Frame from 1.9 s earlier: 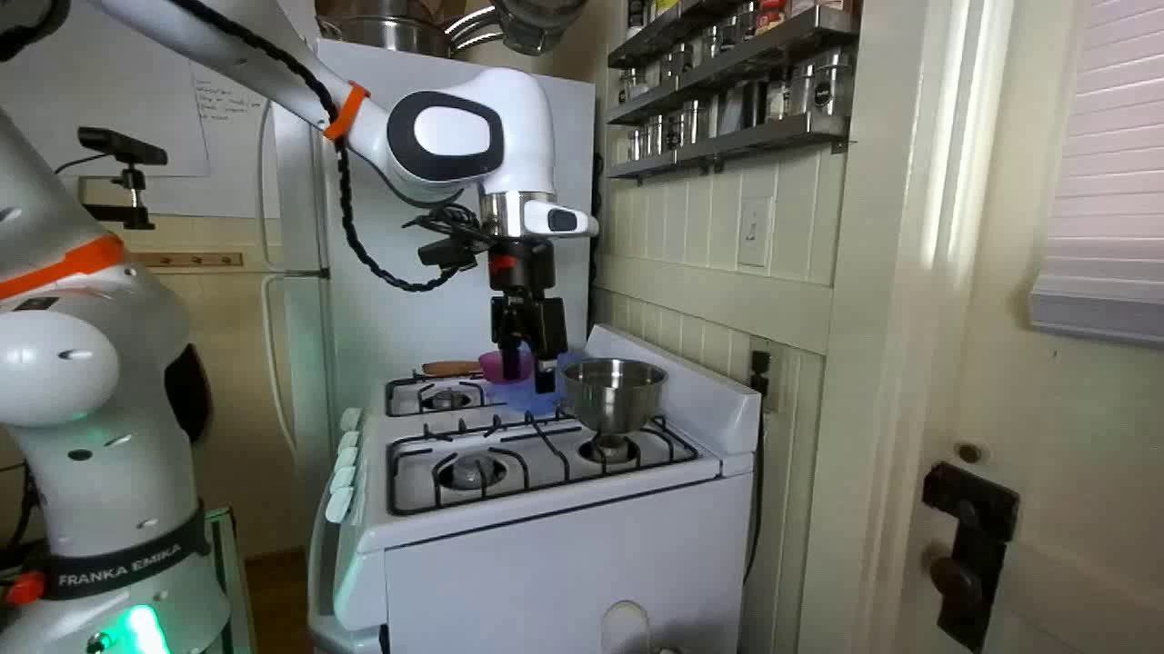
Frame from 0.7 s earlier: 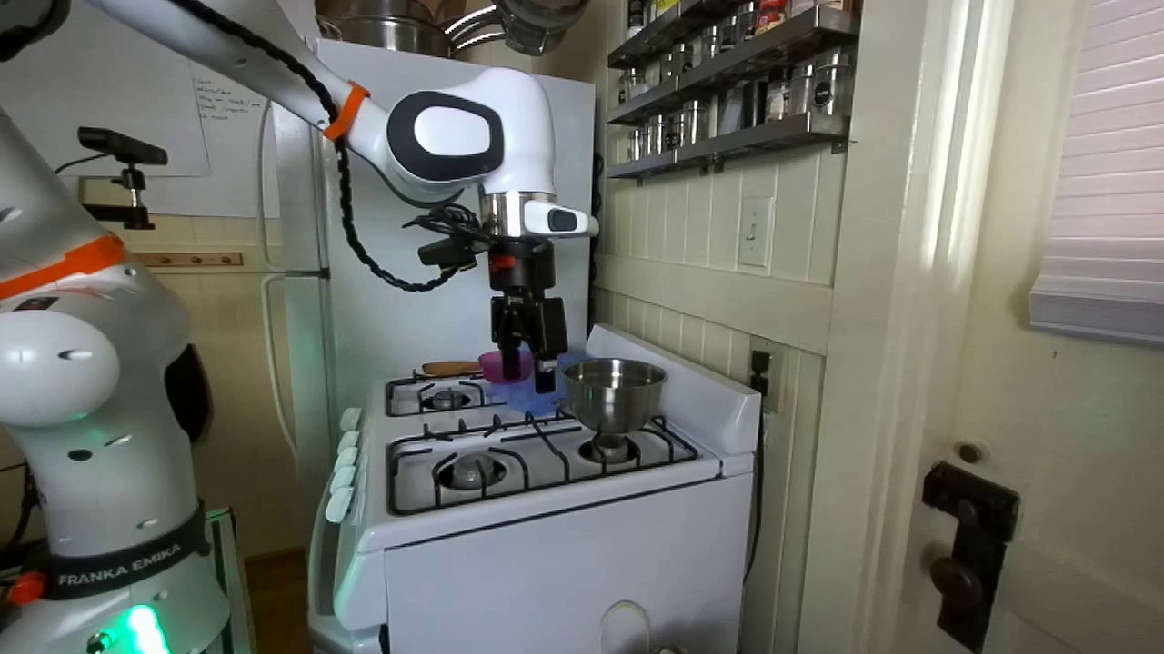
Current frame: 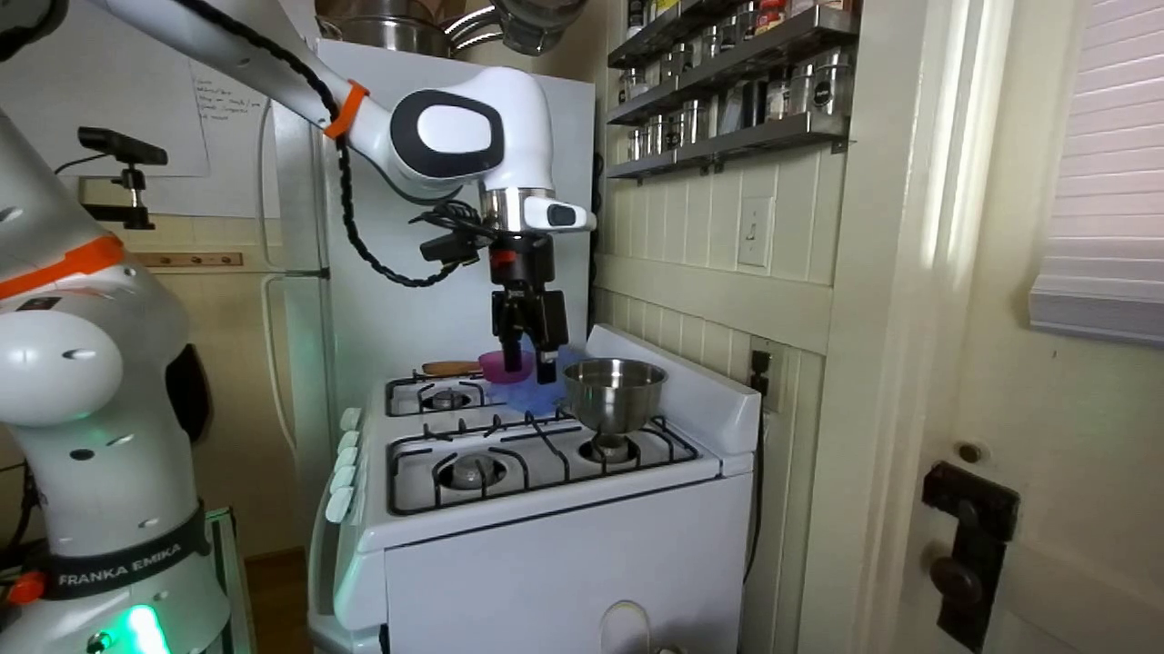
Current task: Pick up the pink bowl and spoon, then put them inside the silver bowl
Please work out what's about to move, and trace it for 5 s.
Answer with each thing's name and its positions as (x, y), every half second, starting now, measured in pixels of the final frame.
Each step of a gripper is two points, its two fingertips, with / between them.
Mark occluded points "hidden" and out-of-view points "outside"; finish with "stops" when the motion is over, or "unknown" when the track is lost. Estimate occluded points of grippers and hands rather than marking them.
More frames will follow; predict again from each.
gripper: (547, 383)/(515, 374) (539, 343)/(518, 337) (545, 336)/(525, 330) (544, 333)/(527, 324) (530, 320)/(511, 313) (535, 341)/(509, 333) (538, 343)/(510, 335) (534, 341)/(507, 333) (520, 343)/(496, 336) (524, 365)/(502, 357) (533, 369)/(513, 361)

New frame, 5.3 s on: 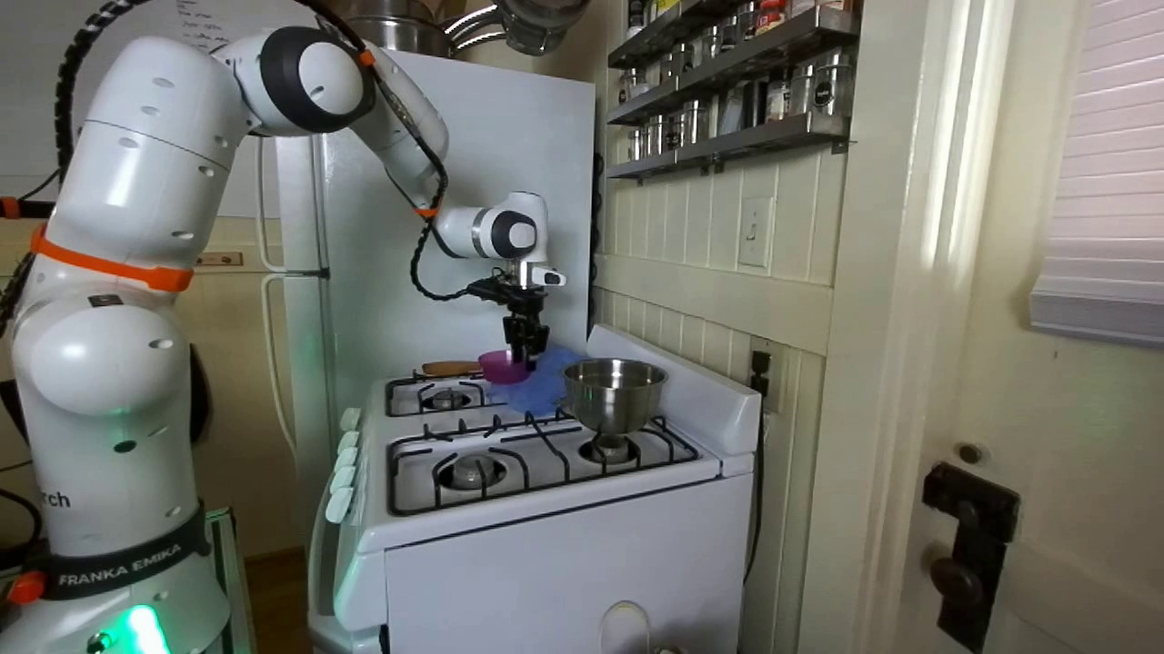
pink bowl: (504, 367) (510, 364) (516, 349) (533, 344) (541, 337) (577, 342) (597, 352) (610, 364) (618, 371) (614, 369) (599, 359)
gripper: (532, 370)/(519, 365) (529, 367)/(527, 366) (535, 348)/(535, 348) (544, 345)/(544, 345) (546, 341)/(546, 340) (575, 345)/(575, 344) (592, 357)/(593, 357) (600, 369)/(601, 369) (596, 378)/(597, 378) (591, 379)/(598, 375) (572, 363)/(600, 347)

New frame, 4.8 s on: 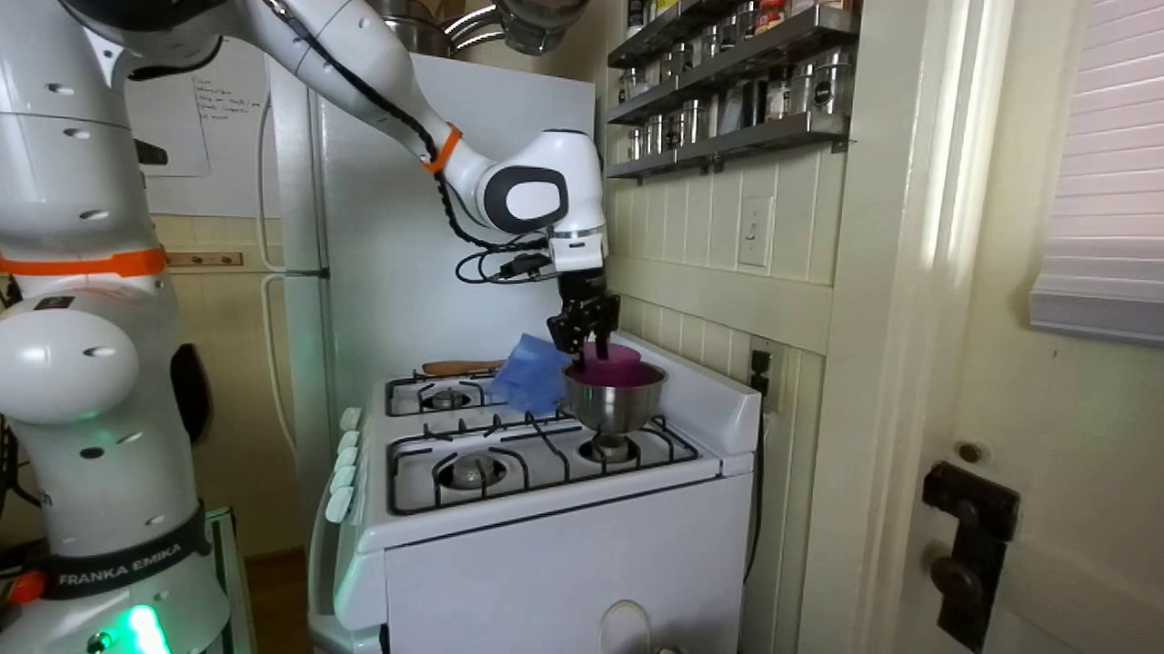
gripper: (581, 371)/(601, 360) (562, 358)/(599, 337) (564, 364)/(602, 344) (572, 367)/(611, 347) (564, 351)/(587, 331) (545, 346)/(552, 331) (550, 352)/(539, 341) (565, 351)/(538, 347) (586, 345)/(548, 347) (587, 363)/(549, 363) (587, 367)/(550, 367)

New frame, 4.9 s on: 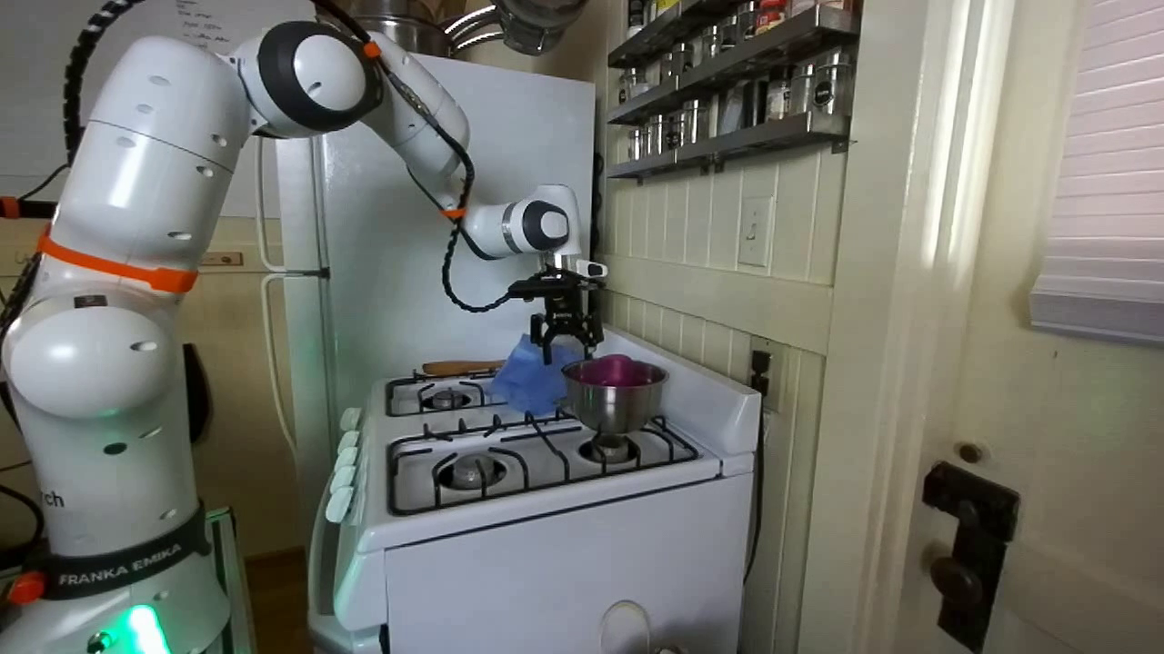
gripper: (588, 365)/(550, 365) (587, 378)/(554, 377) (593, 382)/(566, 381) (595, 383)/(567, 382) (592, 394)/(564, 392) (588, 397)/(567, 395) (585, 390)/(576, 389) (584, 386)/(573, 386) (587, 377)/(554, 376) (589, 384)/(549, 380) (580, 397)/(556, 393)

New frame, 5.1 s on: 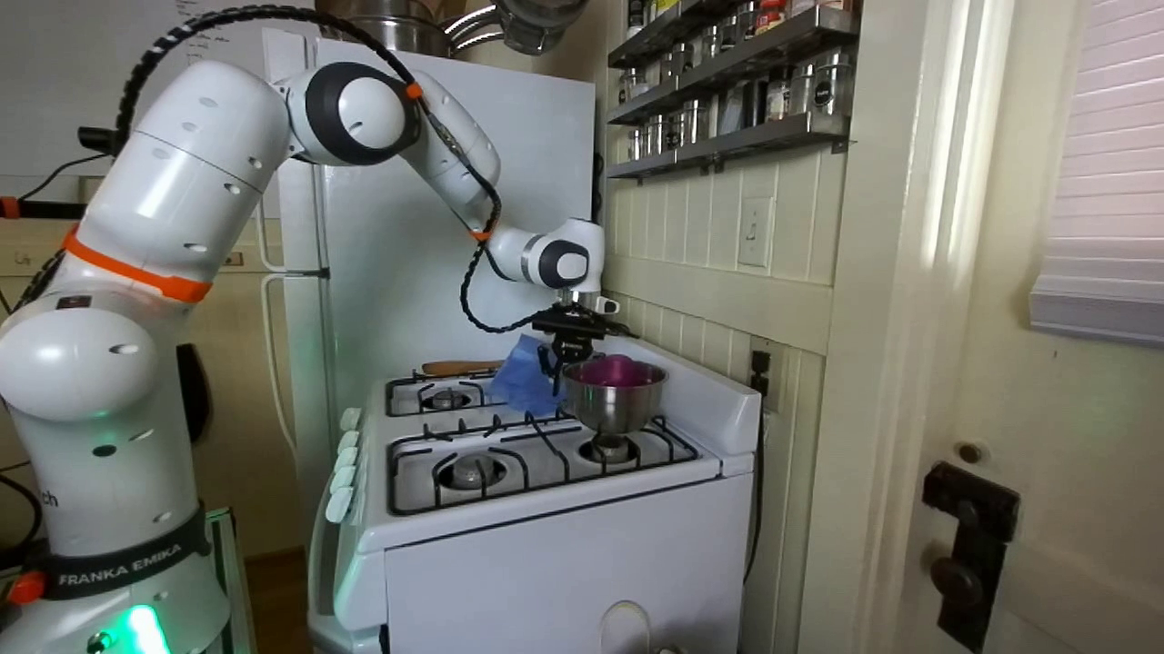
gripper: (579, 398)/(557, 395) (575, 398)/(564, 396) (572, 397)/(569, 396) (574, 373)/(570, 372) (569, 363)/(565, 362) (569, 341)/(565, 342) (570, 332)/(567, 333) (579, 321)/(576, 322) (577, 317)/(573, 318) (574, 333)/(570, 334) (583, 329)/(579, 331)

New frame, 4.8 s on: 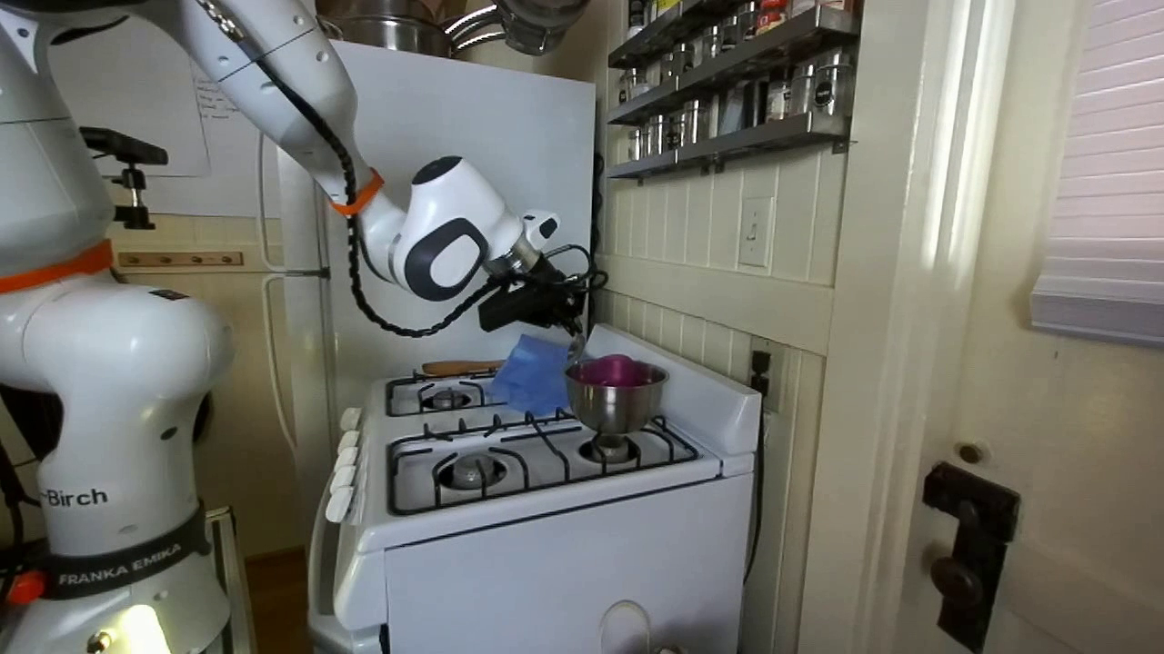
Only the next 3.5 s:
metal spoon: (577, 342) (585, 348) (590, 357) (594, 366) stops
gripper: (577, 330)/(573, 331) (585, 333)/(581, 335) (596, 343)/(591, 344) (600, 357)/(596, 358) (598, 367)/(593, 368) (608, 366)/(581, 375) (611, 317)/(566, 333) (580, 300)/(537, 315)

